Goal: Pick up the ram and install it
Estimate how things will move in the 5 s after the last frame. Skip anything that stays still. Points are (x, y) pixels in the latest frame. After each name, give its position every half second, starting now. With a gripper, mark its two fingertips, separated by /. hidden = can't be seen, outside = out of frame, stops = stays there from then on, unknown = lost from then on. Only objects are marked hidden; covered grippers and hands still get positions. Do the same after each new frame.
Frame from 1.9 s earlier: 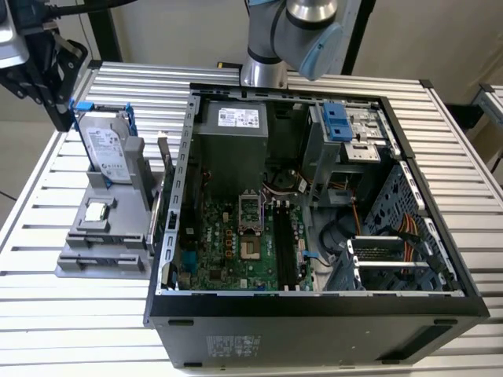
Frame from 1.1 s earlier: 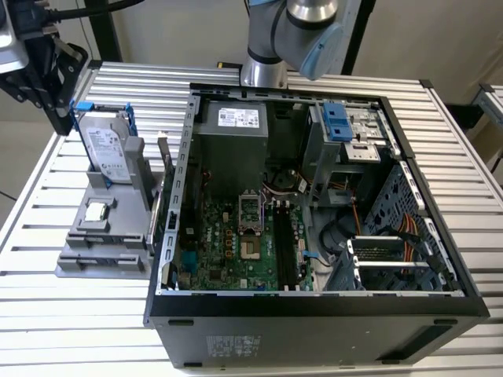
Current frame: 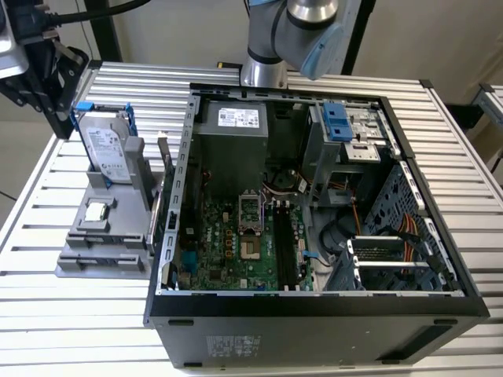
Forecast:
black two-finger gripper: (63, 138)/(65, 136) (63, 140)/(65, 138) (63, 142)/(65, 139) (63, 143)/(65, 141) (63, 144)/(65, 142) (61, 147)/(64, 144) (59, 150)/(61, 148) (56, 154)/(59, 152) (54, 157)/(56, 155) (51, 159)/(53, 157) (48, 162)/(50, 159)

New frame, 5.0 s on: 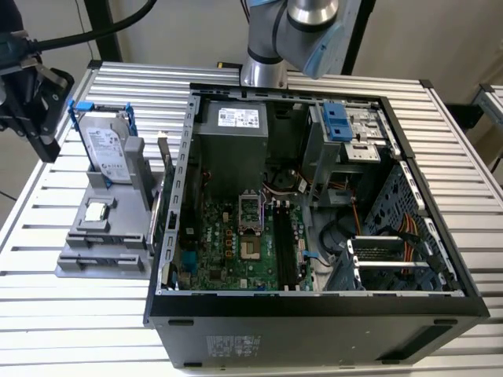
black two-finger gripper: (48, 162)/(50, 159) (45, 167)/(48, 164) (44, 170)/(47, 168) stops

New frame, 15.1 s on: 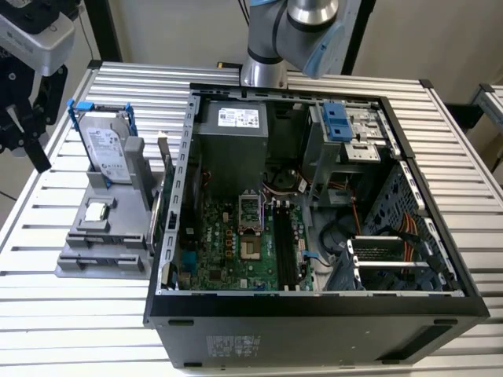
black two-finger gripper: (42, 171)/(46, 168) (42, 171)/(47, 168) (43, 170)/(47, 167) (43, 170)/(48, 166) (44, 167)/(49, 163) (46, 165)/(50, 161) (47, 162)/(51, 159) (47, 161)/(52, 157) stops

